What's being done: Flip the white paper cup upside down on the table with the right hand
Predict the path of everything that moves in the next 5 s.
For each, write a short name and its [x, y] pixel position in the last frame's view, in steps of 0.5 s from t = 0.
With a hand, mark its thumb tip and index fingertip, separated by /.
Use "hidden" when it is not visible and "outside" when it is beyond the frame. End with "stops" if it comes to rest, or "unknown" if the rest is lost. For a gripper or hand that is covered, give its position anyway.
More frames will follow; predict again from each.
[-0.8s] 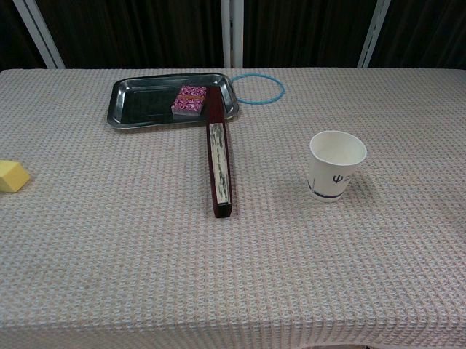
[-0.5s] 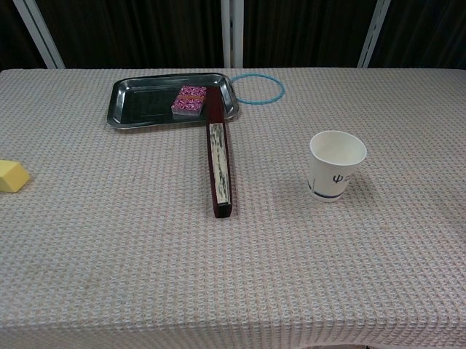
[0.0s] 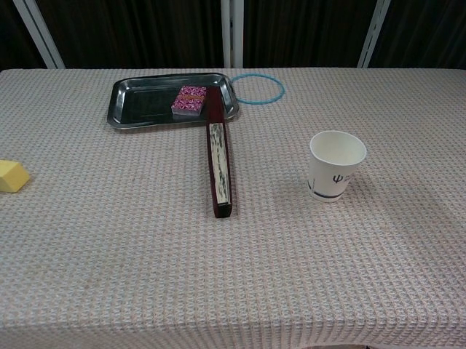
white paper cup: [334, 165] [334, 165] [334, 165] [334, 165] [340, 157] [374, 148] [406, 161] [409, 168] [409, 168] [409, 168] [406, 164]
right robot hand: outside [395, 162]/[323, 96] [360, 185]/[283, 131] [353, 180]/[302, 146] [354, 171]/[323, 145] [382, 164]/[364, 132] [409, 174]/[389, 109] [420, 175]/[375, 94] [408, 195]/[344, 130] [401, 196]/[351, 148] [390, 189]/[362, 158]

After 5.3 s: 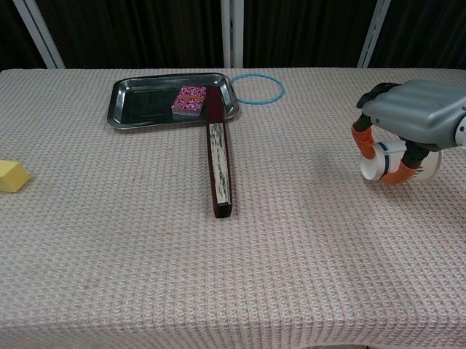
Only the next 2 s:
white paper cup: [402, 159] [349, 137] [329, 145] [344, 166] [349, 170]
right robot hand: [382, 179]/[371, 157] [331, 139]/[333, 114] [326, 137]/[331, 116] [339, 163]/[341, 139] [363, 174]/[352, 84]

